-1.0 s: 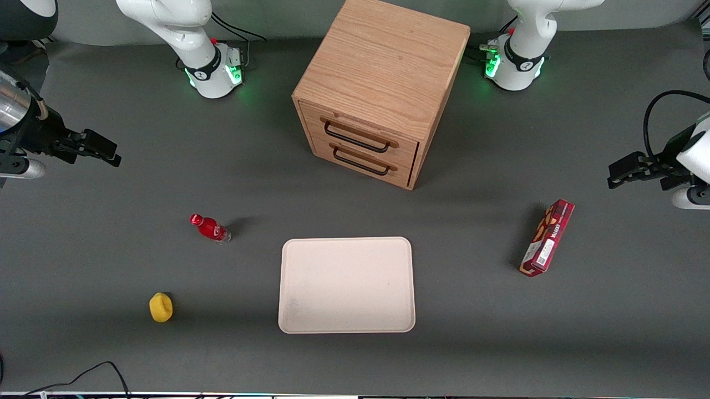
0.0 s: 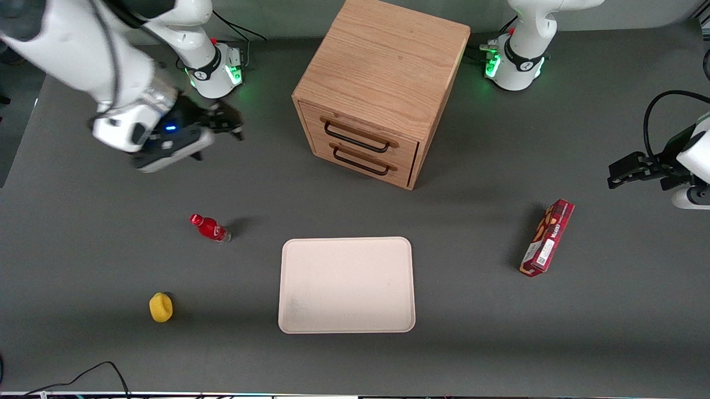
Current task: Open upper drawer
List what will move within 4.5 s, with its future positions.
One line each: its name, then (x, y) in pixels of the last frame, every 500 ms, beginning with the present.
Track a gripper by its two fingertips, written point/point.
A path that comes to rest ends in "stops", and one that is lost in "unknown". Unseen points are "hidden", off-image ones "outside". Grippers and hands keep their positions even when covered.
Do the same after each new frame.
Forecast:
wooden upper drawer with black handle: (377, 90) (377, 90) (377, 91) (376, 93) (375, 95) (369, 108) (356, 138) (342, 168) (337, 177) (337, 177)
left gripper: (241, 139)/(240, 122) (308, 143)/(310, 130) (351, 146)/(355, 136) (352, 148)/(356, 139) (353, 150)/(357, 142) (347, 164)/(351, 156) (329, 195)/(333, 189) (311, 227)/(314, 221) (292, 242)/(300, 228) (253, 264)/(277, 225)

